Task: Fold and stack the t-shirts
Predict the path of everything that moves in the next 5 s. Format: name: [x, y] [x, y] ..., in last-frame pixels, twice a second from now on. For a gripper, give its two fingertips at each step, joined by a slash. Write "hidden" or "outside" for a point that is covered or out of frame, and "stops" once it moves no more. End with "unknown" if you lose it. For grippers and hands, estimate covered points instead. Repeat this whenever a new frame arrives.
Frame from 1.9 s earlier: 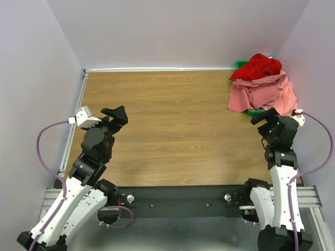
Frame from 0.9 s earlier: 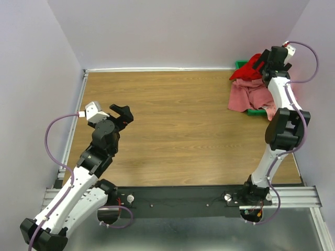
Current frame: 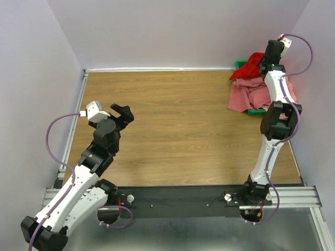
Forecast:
red t-shirt: [256, 66] [268, 28] [229, 29] [188, 78] [176, 117] [177, 118] [177, 117] [177, 116] [175, 113] [173, 108] [169, 100]
robot's left gripper: [112, 116]/[127, 106] [115, 116]/[130, 107] [115, 115]/[130, 105] [112, 116]/[125, 107] [126, 128]/[140, 121] [140, 145]/[153, 141] [150, 142]/[151, 142] [149, 134]/[149, 134] [146, 120]/[146, 120] [107, 82]/[107, 82] [74, 54]/[74, 54]
robot's right gripper: [264, 64]/[265, 64] [282, 5]/[283, 6] outside [189, 54]/[189, 54] [208, 106]/[223, 111] [209, 115]/[224, 121] [208, 119]/[222, 124] [192, 138]/[206, 140] [197, 135]/[197, 135] [223, 89]/[223, 89] [242, 46]/[242, 46]

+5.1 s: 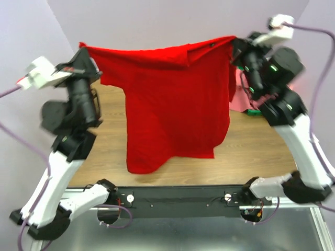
red t-shirt: [169, 98] [161, 73] [163, 82] [164, 116] [164, 116] [164, 116] [165, 116] [166, 116] [167, 116] [168, 118] [179, 128]
robot's left gripper: [82, 47]/[82, 47] [86, 5]/[86, 5] [98, 85]/[98, 85] [100, 131]/[109, 120] [127, 122]/[139, 113] [150, 122]/[163, 117] [149, 128]/[162, 123] [151, 137]/[164, 132] [146, 103]/[160, 97] [146, 112]/[159, 107] [165, 140]/[179, 137]
robot's right gripper: [235, 37]/[235, 37] [218, 14]/[218, 14] [215, 77]/[215, 77] [205, 126]/[219, 123] [210, 119]/[226, 124] [223, 119]/[232, 122] [228, 123]/[228, 123] [225, 111]/[240, 117] [207, 126]/[222, 130] [204, 118]/[219, 122] [197, 98]/[212, 99]

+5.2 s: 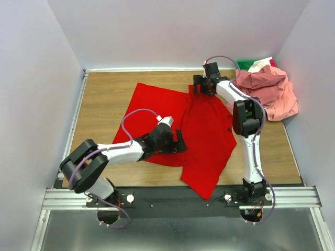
red t-shirt: [183, 132] [182, 132] [180, 130] [177, 123] [174, 115] stops
robot's left gripper: [172, 147]/[186, 147] [154, 108]/[169, 105] [148, 92]/[163, 90] [131, 96]/[145, 93] [123, 93]/[137, 89] [120, 92]/[133, 87] [116, 98]/[131, 92] [134, 143]/[148, 136] [131, 149]/[145, 140] [115, 149]/[126, 138] [117, 147]/[122, 142]
robot's right gripper: [193, 93]/[207, 93] [205, 96]/[221, 98] [208, 115]/[224, 118] [203, 104]/[218, 106] [200, 92]/[214, 95] [201, 88]/[215, 92] [207, 89]/[223, 93] [213, 119]/[229, 125] [214, 116]/[229, 122] stops

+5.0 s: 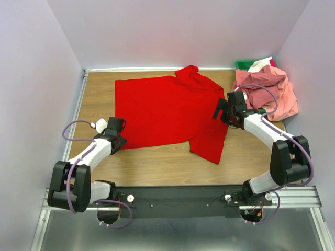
red t-shirt: [174, 112] [174, 112] [174, 112] [174, 112] [174, 111] [174, 119] [175, 123] [173, 119] [173, 115] [174, 113] [174, 112]
robot's left gripper: [117, 147]/[121, 143] [119, 144]/[119, 144] [119, 138]/[119, 138] [117, 136]/[117, 136] [117, 137]/[117, 137] [114, 138]/[114, 138] [112, 138]/[112, 138] [114, 136]/[114, 136] [116, 128]/[116, 128] [115, 123]/[115, 123] [110, 128]/[119, 118]
robot's right gripper: [214, 116]/[229, 122] [214, 118]/[230, 124] [197, 149]/[215, 150] [207, 159]/[222, 160] [207, 157]/[211, 158] [210, 172]/[210, 172] [211, 171]/[211, 171] [213, 139]/[213, 139] [212, 121]/[212, 121] [210, 112]/[210, 112] [209, 107]/[209, 107]

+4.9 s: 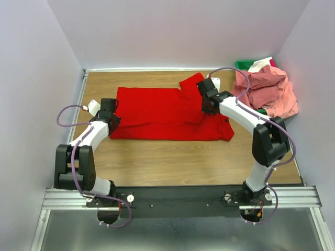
robot's left gripper: [114, 123]/[114, 123] [108, 123]/[119, 111] [116, 125]/[127, 114] [118, 125]/[130, 115] [118, 124]/[129, 114] [117, 123]/[129, 113] [117, 123]/[129, 114] [118, 122]/[130, 113] [126, 124]/[137, 116] [124, 127]/[136, 118] [118, 137]/[130, 128]
robot's right gripper: [209, 109]/[209, 109] [201, 103]/[216, 104] [190, 121]/[205, 122] [182, 116]/[196, 118] [178, 104]/[191, 109] [184, 112]/[198, 115] [175, 114]/[188, 116] [176, 111]/[190, 112] [211, 123]/[225, 130] [216, 124]/[229, 132] [218, 131]/[231, 139]

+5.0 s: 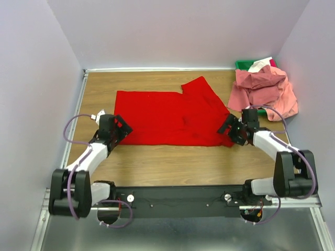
red t-shirt: [174, 117] [176, 119] [176, 119] [173, 121] [170, 123] stops
robot's left gripper: [118, 137]/[130, 128] [117, 128]/[129, 118] [126, 130]/[137, 121] [120, 137]/[132, 126] [113, 132]/[125, 120] [104, 97]/[116, 87] [110, 104]/[122, 97] [112, 102]/[119, 98] [113, 101]/[116, 100] stops
robot's right gripper: [218, 131]/[231, 140] [219, 129]/[233, 137] [205, 139]/[219, 145] [204, 140]/[217, 145] [203, 134]/[216, 139] [204, 125]/[217, 131] [204, 127]/[217, 132] [204, 127]/[217, 132] [204, 127]/[217, 133] [202, 96]/[217, 99] [194, 85]/[208, 86]

